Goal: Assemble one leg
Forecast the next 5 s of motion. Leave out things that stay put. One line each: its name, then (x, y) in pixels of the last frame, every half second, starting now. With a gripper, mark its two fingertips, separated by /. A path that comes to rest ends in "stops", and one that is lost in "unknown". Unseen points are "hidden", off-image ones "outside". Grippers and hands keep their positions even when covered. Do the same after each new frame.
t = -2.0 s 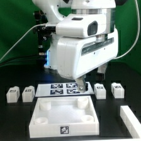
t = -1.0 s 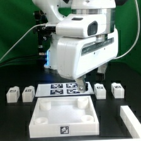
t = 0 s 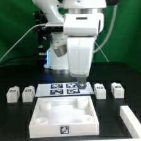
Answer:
white square tabletop: (64, 117) (64, 117) (64, 117) (64, 117) (62, 117) (62, 117) (77, 121) (90, 125) (95, 126) (97, 127) (97, 127)
gripper: (84, 88)/(87, 78) (62, 91)/(59, 82) (62, 106)/(61, 95) (65, 104)/(65, 97) (65, 101)/(65, 100) (65, 101)/(65, 100) (76, 104)/(76, 103) (86, 108)/(86, 107) (91, 109)/(90, 108) (91, 113)/(89, 105) (92, 115)/(88, 103)

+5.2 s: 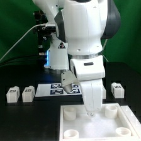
white table leg: (118, 90) (118, 90) (118, 90) (118, 90) (118, 90) (118, 90) (118, 90) (118, 90) (118, 90) (119, 90) (121, 90)
gripper: (91, 115)/(88, 103) (91, 106)/(90, 95) (99, 89)/(108, 81) (110, 85)/(128, 80) (112, 85)/(132, 82) (110, 84)/(130, 82) (111, 85)/(130, 83) (112, 85)/(131, 84) (112, 89)/(130, 87) (117, 88)/(125, 88) (117, 88)/(125, 88)

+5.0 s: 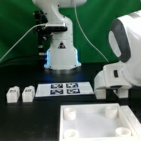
white table leg: (121, 90) (120, 82) (120, 76) (120, 71) (121, 71) (124, 79) (126, 91) (126, 103) (125, 109) (124, 115) (123, 114)
gripper: (117, 88)/(125, 88) (115, 83)/(124, 82) (109, 62)/(119, 61) (109, 62)/(119, 61) (111, 63)/(123, 61) (109, 69)/(121, 67) (118, 88)/(131, 85) (116, 101)/(128, 98) (114, 107)/(127, 105) (116, 112)/(128, 109) (113, 112)/(128, 110)

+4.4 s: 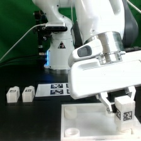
gripper: (115, 112)/(128, 109) (115, 111)/(127, 109) (107, 114)/(134, 109) (107, 114)/(134, 109) (110, 103)/(139, 97) (110, 104)/(138, 96) (107, 108)/(135, 99) (109, 111)/(139, 104) (116, 109)/(131, 107) (115, 110)/(127, 114) (119, 108)/(126, 114)

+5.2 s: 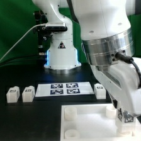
gripper: (119, 108)/(126, 114) (118, 106)/outside (108, 112)/(140, 111) (113, 112)/(134, 110) (117, 110)/(131, 112) (119, 109)/(124, 116) (118, 106)/(128, 119) (116, 108)/outside (110, 115)/outside (118, 114)/(133, 112) (118, 111)/(129, 115)

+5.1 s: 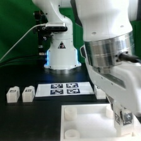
gripper: (118, 112)/(126, 117) (121, 110)/(127, 118) (117, 110)/outside (111, 113)/outside (115, 114)/(138, 112) (117, 112)/(131, 114) (118, 110)/(123, 117) (118, 110)/(123, 117) (111, 109)/(136, 118) (113, 112)/outside (120, 113)/(135, 113)

